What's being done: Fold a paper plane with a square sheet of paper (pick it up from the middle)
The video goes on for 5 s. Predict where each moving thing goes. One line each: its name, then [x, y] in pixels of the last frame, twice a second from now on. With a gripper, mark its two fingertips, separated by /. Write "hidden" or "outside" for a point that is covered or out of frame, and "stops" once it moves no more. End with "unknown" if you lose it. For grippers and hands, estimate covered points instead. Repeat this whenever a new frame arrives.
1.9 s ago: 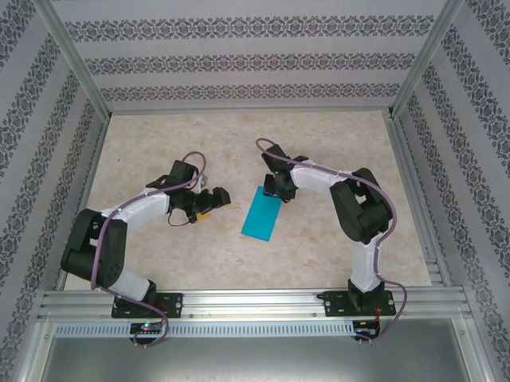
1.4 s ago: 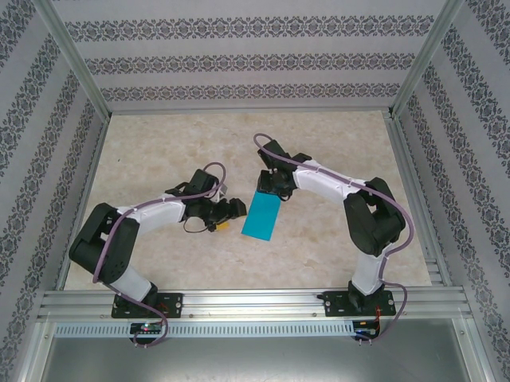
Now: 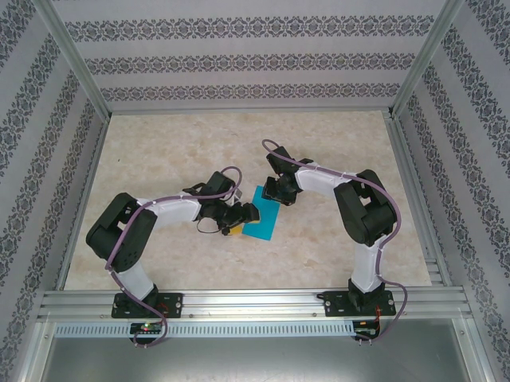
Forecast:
robot's left gripper: [242, 230]/[258, 222] [239, 231]/[257, 222] [241, 232]/[258, 226] [242, 233]/[258, 226] [248, 231]/[262, 225] [247, 226]/[260, 221] [245, 229]/[258, 224] [244, 230]/[256, 225] [224, 219]/[238, 212] [197, 219]/[213, 205] [195, 220]/[212, 205]
robot's right gripper: [266, 198]/[275, 201] [266, 198]/[276, 201] [266, 198]/[276, 201] [267, 198]/[275, 201] [267, 198]/[276, 201] [267, 198]/[276, 201] [267, 198]/[276, 201] [267, 198]/[276, 201] [254, 193]/[272, 193] [242, 226]/[264, 215] [244, 238]/[263, 223]

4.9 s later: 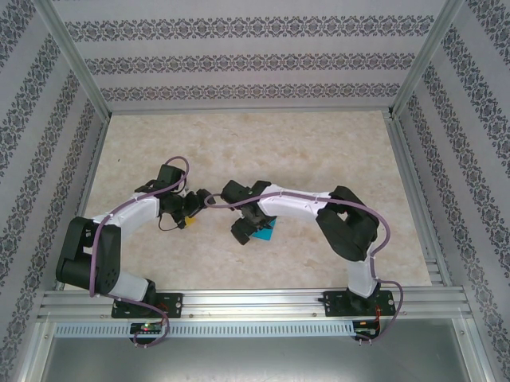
robot's left gripper: [195, 220]/[212, 205] [196, 221]/[213, 206] [196, 221]/[213, 206] [196, 222]/[213, 207] [201, 222]/[216, 209] [232, 219]/[240, 211] [241, 219]/[245, 216] [243, 223]/[244, 222] [242, 224]/[243, 223] [243, 223]/[243, 223] [254, 220]/[254, 219]
robot's right gripper: [244, 238]/[263, 222] [247, 235]/[265, 222] [250, 232]/[265, 222] [248, 231]/[265, 222] [251, 228]/[265, 222] [250, 224]/[262, 222] [249, 224]/[261, 222] [249, 223]/[260, 221] [247, 200]/[259, 199] [262, 210]/[268, 211] [260, 210]/[266, 211]

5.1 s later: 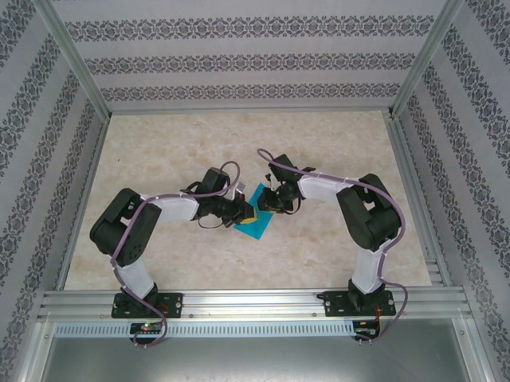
robot's right gripper: [260, 209]/[266, 210] [265, 205]/[271, 207] [265, 208]/[273, 211] [263, 219]/[267, 221] [267, 219]/[268, 220] stops

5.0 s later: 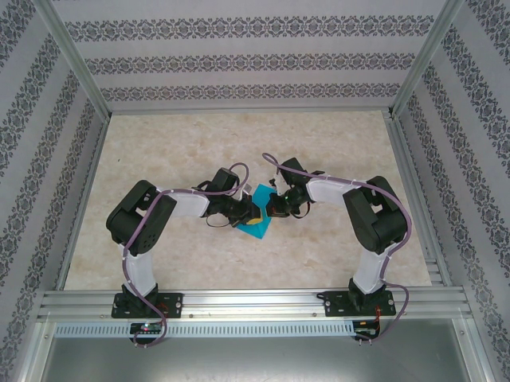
robot's left gripper: [261, 220]/[262, 219] [261, 221]/[262, 220] [261, 221]/[262, 220] [260, 222]/[261, 222] [260, 223]/[260, 222] [259, 223]/[260, 223] [259, 223]/[260, 223] [260, 217]/[261, 217] [256, 217]/[258, 216] [253, 212]/[257, 210] [254, 205]/[257, 204]
robot's right gripper: [268, 216]/[268, 216] [267, 216]/[267, 216] [267, 217]/[267, 217] [267, 217]/[267, 217] [268, 216]/[268, 216] [267, 205]/[271, 205] [264, 217]/[264, 217] stops

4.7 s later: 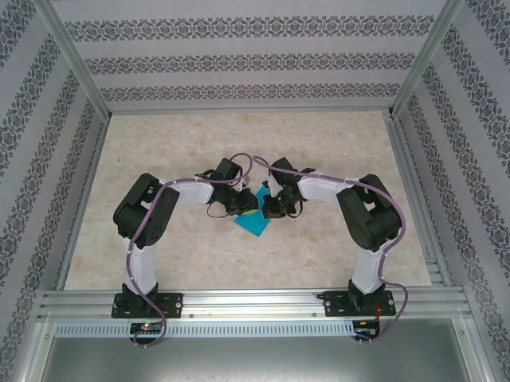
robot's left gripper: [253, 210]/[257, 209] [251, 198]/[254, 197] [249, 198]/[251, 197] [257, 206]/[258, 206] stops
robot's right gripper: [266, 218]/[266, 218] [267, 217]/[267, 217] [267, 216]/[267, 216] [268, 216]/[268, 216] [269, 213]/[269, 213] [252, 219]/[252, 219] [256, 218]/[256, 218] [257, 219]/[257, 219] [257, 220]/[257, 220] [260, 227]/[260, 227] [263, 235]/[263, 235]

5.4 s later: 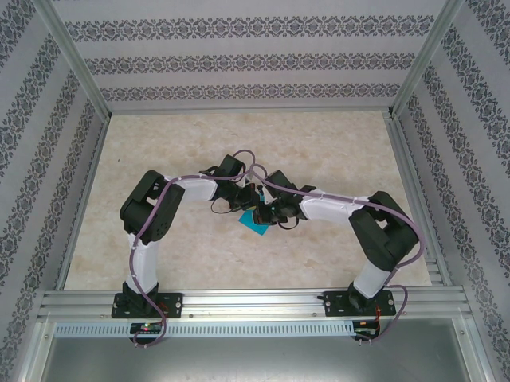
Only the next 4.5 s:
folded blue paper sheet: [264, 208] [264, 208] [264, 208] [264, 208] [264, 208] [264, 207] [264, 205] [260, 198] [242, 174] [213, 175]
robot's left gripper: [259, 207]/[259, 207] [259, 207]/[259, 207] [259, 207]/[260, 207] [257, 204]/[265, 201] [250, 213]/[259, 208] [253, 212]/[261, 208] [257, 213]/[262, 210] [260, 211]/[260, 210] [236, 175]/[237, 175] [217, 177]/[218, 177]
robot's right gripper: [255, 221]/[255, 221] [257, 226]/[257, 226] [265, 239]/[265, 239] [275, 206]/[284, 209] [269, 211]/[277, 213] [271, 210]/[271, 210] [273, 210]/[273, 210] [275, 198]/[288, 203] [302, 173]/[327, 183] [317, 175]/[341, 188]

